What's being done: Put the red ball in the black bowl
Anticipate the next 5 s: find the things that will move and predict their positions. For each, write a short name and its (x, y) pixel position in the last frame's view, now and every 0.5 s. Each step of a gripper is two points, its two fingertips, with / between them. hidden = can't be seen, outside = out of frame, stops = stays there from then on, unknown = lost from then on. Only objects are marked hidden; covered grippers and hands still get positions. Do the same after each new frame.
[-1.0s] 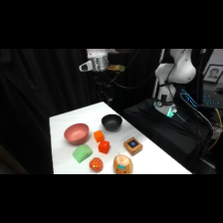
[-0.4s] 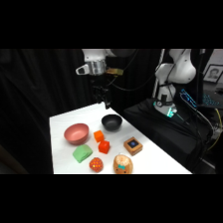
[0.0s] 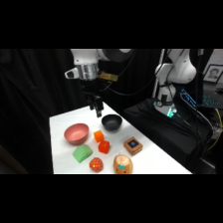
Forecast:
red ball with yellow dots: (96, 165) (96, 165) (96, 165) (96, 165) (96, 165) (96, 165) (96, 165) (94, 162) (93, 155) (94, 142) (98, 127)
gripper: (93, 109)/(99, 116) (88, 119)/(93, 129) (91, 135)/(96, 149) (92, 146)/(97, 162) (93, 152)/(97, 168) (95, 155)/(99, 171) (96, 158)/(99, 170) (95, 162)/(96, 165) (94, 156)/(95, 158) (94, 143)/(94, 144) (99, 128)/(99, 129)

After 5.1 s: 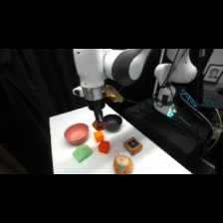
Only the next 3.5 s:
red ball with yellow dots: (99, 125) (101, 117) (103, 111) (106, 111) (109, 114) (110, 118) (111, 122) (111, 124)
gripper: (100, 126)/(100, 127) (102, 117)/(102, 118) (103, 112)/(104, 113) (107, 112)/(107, 113) (110, 114)/(110, 115) (111, 118)/(111, 119) (110, 117)/(110, 122) (109, 110)/(109, 117)

